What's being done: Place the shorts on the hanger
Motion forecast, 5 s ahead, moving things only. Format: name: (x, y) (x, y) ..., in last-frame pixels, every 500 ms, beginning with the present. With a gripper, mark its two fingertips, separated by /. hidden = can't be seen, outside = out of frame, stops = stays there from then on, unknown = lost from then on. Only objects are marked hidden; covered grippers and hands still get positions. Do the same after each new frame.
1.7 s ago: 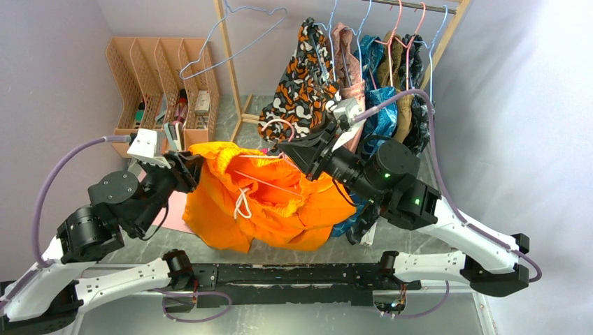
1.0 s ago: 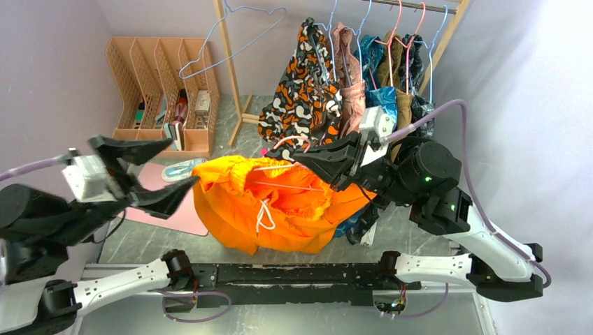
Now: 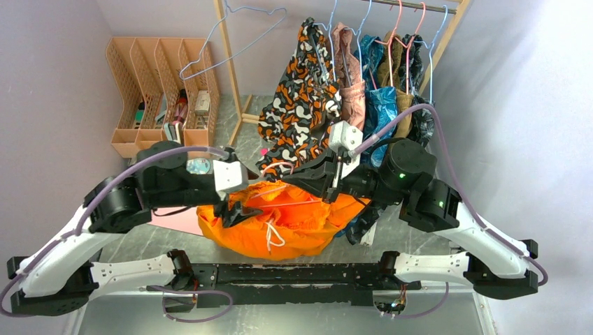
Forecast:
orange shorts with white drawstring: (276, 218) (270, 210) (265, 200) (262, 192) (261, 191) (261, 194) (255, 198) (248, 202) stops
pink wire hanger: (277, 194) (258, 183) (242, 169) (235, 157) (236, 158) (237, 166) (232, 172) (225, 178) (218, 176) (216, 174) (225, 172)
robot's left gripper: (260, 178)/(266, 211) (265, 192)/(265, 193) (221, 170)/(222, 171) (226, 162)/(227, 164) (225, 167)/(226, 168) (234, 176)/(235, 177) (219, 176)/(220, 177) (213, 187)/(214, 189) (199, 189)/(200, 191) (203, 181)/(204, 183) (216, 180)/(217, 182)
robot's right gripper: (283, 174)/(283, 174) (277, 174)/(278, 170) (295, 158)/(309, 141) (273, 153)/(290, 141) (287, 134)/(287, 134) (272, 115)/(272, 115) (274, 142)/(295, 127) (293, 156)/(311, 137) (306, 165)/(324, 147) (283, 168)/(296, 153) (269, 149)/(278, 141)

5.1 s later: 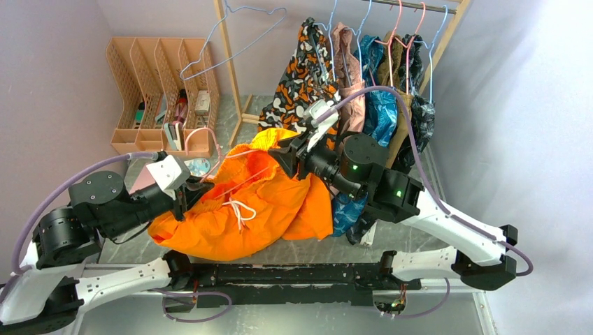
orange shorts with white drawstring: (246, 201) (248, 201) (255, 201) (252, 197) (246, 201) (240, 211) (221, 200) (213, 199) (213, 201) (228, 201) (230, 199)
pink wire hanger: (228, 171) (230, 172) (234, 183) (228, 187) (215, 195) (205, 205) (180, 193) (172, 187) (177, 186) (195, 184) (201, 181)
robot's left gripper: (215, 181)/(216, 182) (219, 184)/(220, 185) (237, 194)/(238, 196) (230, 201)/(230, 203) (219, 204)/(220, 206) (198, 216)/(199, 217) (173, 209)/(174, 211) (162, 202)/(162, 204) (171, 205)/(172, 206) (187, 199)/(188, 201) (192, 194)/(193, 195)
robot's right gripper: (270, 148)/(277, 141) (277, 133)/(277, 133) (264, 120)/(264, 120) (237, 122)/(237, 122) (214, 148)/(216, 146) (214, 142)/(229, 125) (294, 150)/(312, 126) (283, 161)/(301, 142) (286, 165)/(302, 141) (299, 189)/(309, 163) (298, 176)/(302, 169)

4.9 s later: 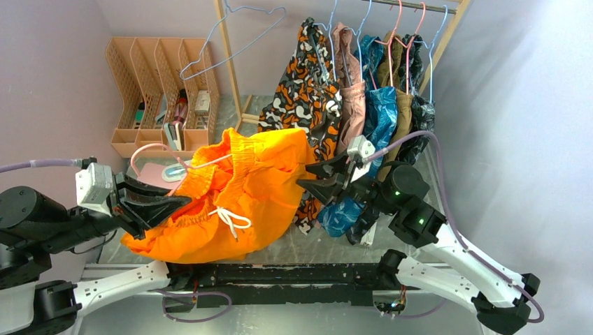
orange shorts with white drawstring: (229, 199) (239, 201) (242, 208) (237, 219) (239, 213) (241, 207) (242, 205) (246, 200) (244, 201) (238, 213) (242, 226)
pink wire hanger: (200, 180) (205, 184) (207, 188) (207, 192) (213, 181) (218, 172) (220, 169) (224, 167) (222, 174) (224, 188) (245, 202)
robot's left gripper: (193, 194)/(193, 196) (189, 196)/(190, 198) (191, 203)/(191, 205) (190, 208)/(190, 209) (204, 195)/(205, 197) (206, 186)/(207, 187) (207, 184)/(208, 185) (208, 188)/(209, 189) (212, 195)/(213, 196) (207, 207)/(207, 209) (229, 218)/(230, 219)
robot's right gripper: (298, 178)/(303, 167) (316, 150)/(316, 150) (309, 155)/(309, 155) (308, 173)/(318, 156) (276, 164)/(286, 151) (246, 170)/(260, 157) (243, 152)/(253, 147) (256, 142)/(256, 142) (251, 142)/(252, 142) (259, 177)/(271, 157) (273, 201)/(276, 173)

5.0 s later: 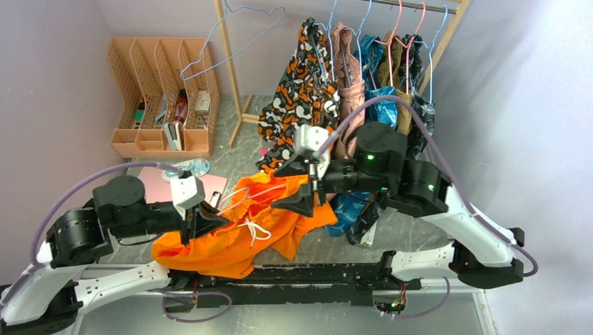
orange shorts with white drawstring: (243, 227) (244, 231) (247, 208) (252, 186) (275, 183) (279, 188) (250, 188) (252, 160) (247, 145) (265, 187) (273, 203)
pink wire hanger: (246, 204) (253, 205) (255, 175) (260, 149) (274, 152) (290, 164) (307, 168) (276, 134) (272, 121) (258, 158) (276, 181)
robot's left gripper: (232, 218)/(232, 220) (240, 219)/(240, 221) (226, 187)/(235, 224) (157, 145)/(183, 177) (114, 118)/(150, 143) (108, 115)/(147, 135) (45, 115)/(83, 144) (54, 110)/(96, 139) (39, 105)/(84, 137) (99, 105)/(139, 144) (240, 158)/(252, 198)
robot's right gripper: (270, 203)/(272, 175) (253, 211)/(252, 192) (249, 187)/(249, 187) (257, 111)/(257, 111) (277, 105)/(277, 105) (287, 151)/(287, 151) (326, 155)/(326, 155) (247, 116)/(247, 116) (267, 94)/(267, 94) (250, 137)/(250, 137) (276, 171)/(276, 171)

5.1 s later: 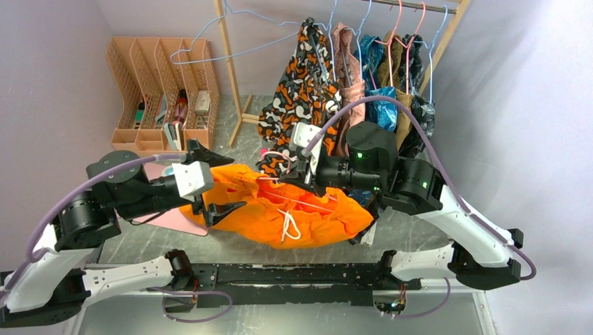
orange shorts with white drawstring: (275, 207) (276, 212) (272, 213) (268, 213) (263, 212) (256, 209) (255, 205) (255, 205) (256, 209) (258, 215) (261, 216)
pink wire hanger: (282, 188) (284, 194) (274, 194) (264, 193) (254, 189) (246, 184) (245, 180) (246, 183) (248, 189) (250, 194) (253, 193)
robot's left gripper: (238, 161)/(250, 200) (253, 167)/(262, 205) (274, 180)/(277, 197) (263, 192)/(264, 193) (239, 186)/(239, 187) (236, 181)/(237, 182) (239, 179)/(239, 180) (245, 175)/(246, 176) (246, 192)/(247, 194) (247, 196)/(247, 197) (232, 169)/(241, 202)
robot's right gripper: (280, 176)/(280, 176) (279, 183)/(279, 183) (274, 186)/(274, 186) (273, 193)/(276, 174) (294, 172)/(301, 158) (291, 167)/(300, 154) (289, 163)/(289, 163) (267, 163)/(270, 156) (275, 176)/(280, 150) (257, 200)/(256, 182) (253, 185)/(253, 185)

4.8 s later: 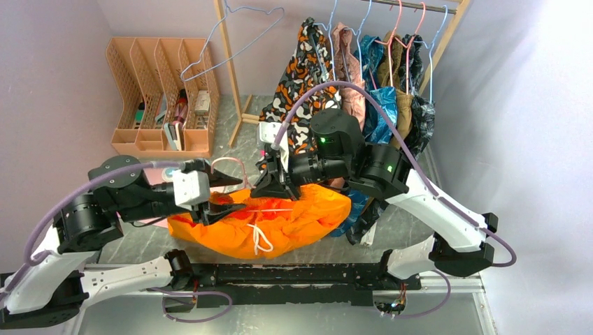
orange shorts with white drawstring: (259, 219) (264, 210) (262, 209) (260, 206) (255, 196) (267, 181) (280, 168) (291, 158) (288, 139) (285, 119) (281, 124)
pink wire hanger: (252, 197) (256, 183) (254, 182) (254, 177) (253, 160) (269, 131) (287, 106) (305, 79) (300, 60) (293, 42) (292, 47)
robot's left gripper: (245, 180)/(249, 203) (205, 161)/(219, 186) (204, 157)/(209, 162) (176, 145)/(201, 171) (174, 142)/(198, 172) (113, 133)/(143, 158) (162, 130)/(190, 153) (178, 132)/(208, 150) (193, 128)/(223, 143) (167, 145)/(198, 152) (170, 151)/(200, 156)
robot's right gripper: (251, 192)/(251, 192) (259, 179)/(259, 179) (259, 181)/(259, 181) (262, 179)/(262, 179) (256, 152)/(256, 152) (250, 82)/(250, 82) (266, 104)/(266, 104) (306, 75)/(306, 75) (290, 54)/(290, 54) (286, 25)/(286, 25) (282, 43)/(282, 43)

